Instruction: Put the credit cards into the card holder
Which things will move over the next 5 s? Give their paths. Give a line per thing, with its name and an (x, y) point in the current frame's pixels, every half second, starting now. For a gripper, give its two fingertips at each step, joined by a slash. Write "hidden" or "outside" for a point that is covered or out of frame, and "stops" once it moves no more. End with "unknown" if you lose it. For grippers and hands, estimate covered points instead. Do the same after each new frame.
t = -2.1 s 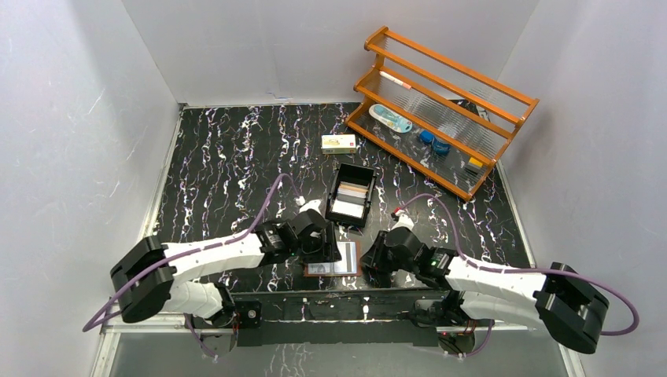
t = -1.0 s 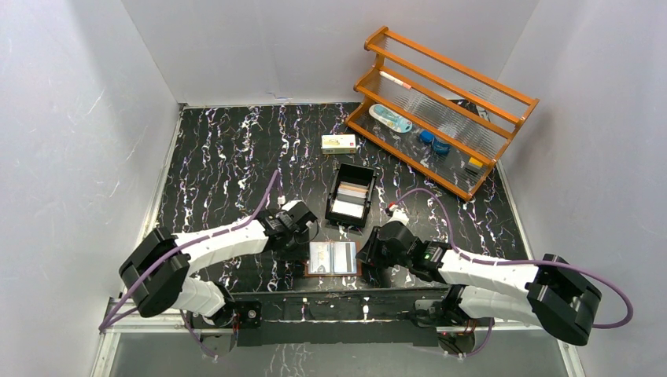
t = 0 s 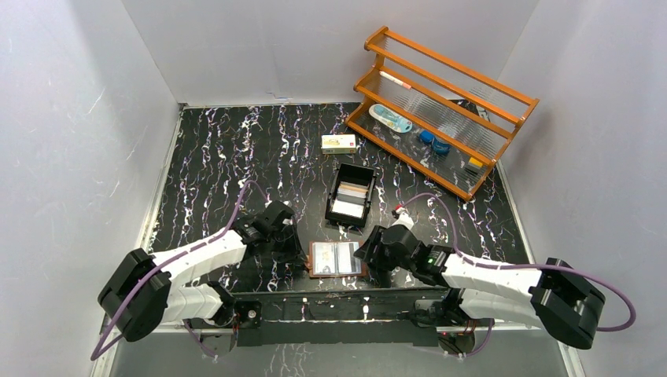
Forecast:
brown leather card holder: (337, 259) (334, 258) (330, 258) (331, 257) (335, 258) (336, 254) (338, 256) (336, 258) (331, 260) (322, 261) (318, 263)
robot's left gripper: (305, 259)/(307, 259) (303, 263)/(304, 263) (306, 262)/(307, 261) (315, 258)/(316, 258) (323, 260)/(324, 260) (328, 255)/(328, 254) (331, 251)/(332, 250) (330, 252)/(331, 251) stops
robot's right gripper: (355, 253)/(368, 257) (347, 250)/(359, 254) (334, 249)/(342, 252) (326, 250)/(334, 252) (336, 253)/(339, 253) (337, 247)/(340, 247) (342, 251)/(344, 251) (339, 252)/(342, 252) (335, 256)/(337, 255) stops

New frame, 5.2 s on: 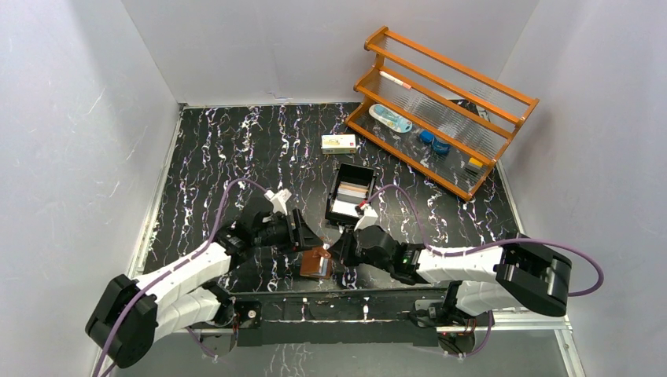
brown leather card holder: (317, 263) (318, 262) (319, 260) (321, 262) (320, 265) (320, 266) (320, 266) (320, 266) (319, 266) (322, 259) (331, 245)
robot's left gripper: (312, 246)/(322, 242) (298, 262)/(311, 258) (301, 260)/(315, 258) (306, 262)/(322, 258) (304, 266)/(312, 264) (305, 266)/(313, 265) (305, 268)/(312, 266) (306, 270)/(312, 269) (304, 275)/(310, 274) (299, 237)/(306, 234) (295, 224)/(303, 220)
robot's right gripper: (325, 252)/(327, 252) (334, 250)/(341, 250) (334, 257)/(340, 257) (336, 260)/(340, 260) (332, 259)/(346, 261) (323, 254)/(338, 259) (330, 255)/(331, 256) (325, 254)/(328, 255) (322, 255)/(322, 255) (320, 244)/(320, 244) (327, 241)/(327, 241)

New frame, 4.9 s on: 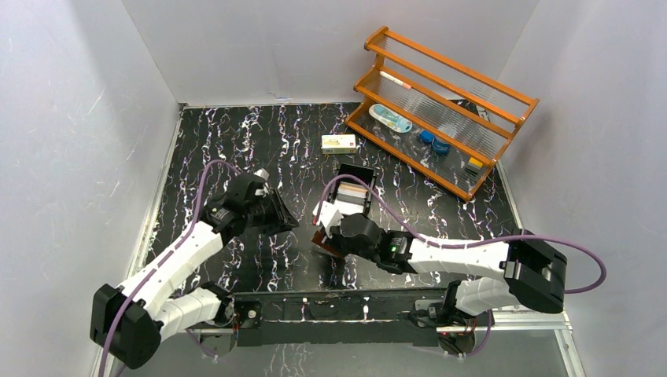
brown leather card holder: (330, 243) (331, 253) stops
robot's left gripper: (292, 227)/(299, 223) (298, 239)/(307, 234) (301, 251)/(308, 248) (309, 253)/(315, 251) (315, 250)/(319, 248) (314, 253)/(318, 252) (312, 256)/(316, 254) (313, 254)/(318, 253) stops
robot's right gripper: (325, 234)/(325, 234) (321, 254)/(321, 254) (320, 279)/(321, 269) (333, 259)/(340, 253) (337, 269)/(343, 263) (339, 270)/(343, 266) (341, 268)/(341, 268) (336, 264)/(336, 264) stops

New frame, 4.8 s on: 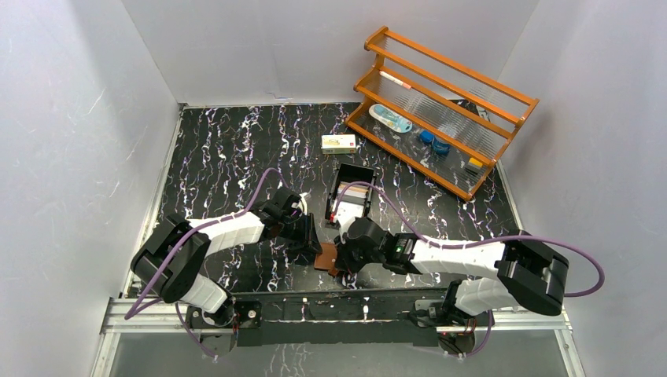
brown leather card holder: (332, 257) (333, 257) (334, 257) (335, 257) (335, 256) (336, 253) (337, 252) (343, 251) (351, 252) stops
robot's left gripper: (316, 252)/(322, 251) (317, 251)/(322, 250) (318, 251)/(323, 250) (318, 251)/(323, 250) (317, 250)/(323, 249) (316, 248)/(324, 247) (317, 249)/(324, 247) (325, 253)/(331, 252) (325, 250)/(332, 249) (341, 243)/(345, 242) (341, 248)/(344, 248)
robot's right gripper: (336, 264)/(336, 264) (336, 259)/(336, 259) (332, 258)/(332, 258) (332, 257)/(332, 257) (332, 255)/(332, 255) (334, 250)/(334, 250) (335, 247)/(335, 247) (338, 248)/(338, 248) (341, 248)/(341, 248) (345, 248)/(345, 248) (348, 249)/(348, 249)

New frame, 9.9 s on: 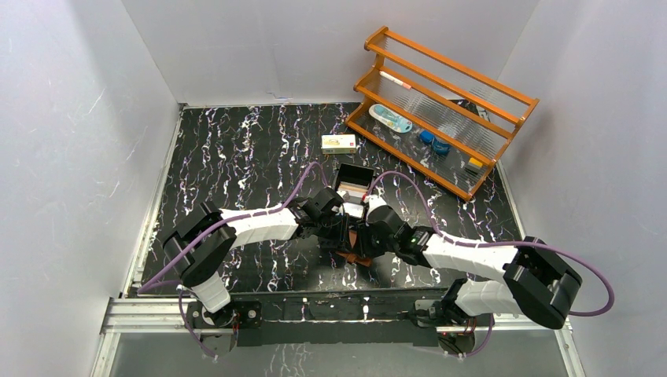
robot's left gripper: (345, 250)/(351, 250) (345, 250)/(351, 250) (332, 253)/(339, 252) (330, 252)/(338, 252) (335, 252)/(343, 251) (344, 249)/(351, 249) stops

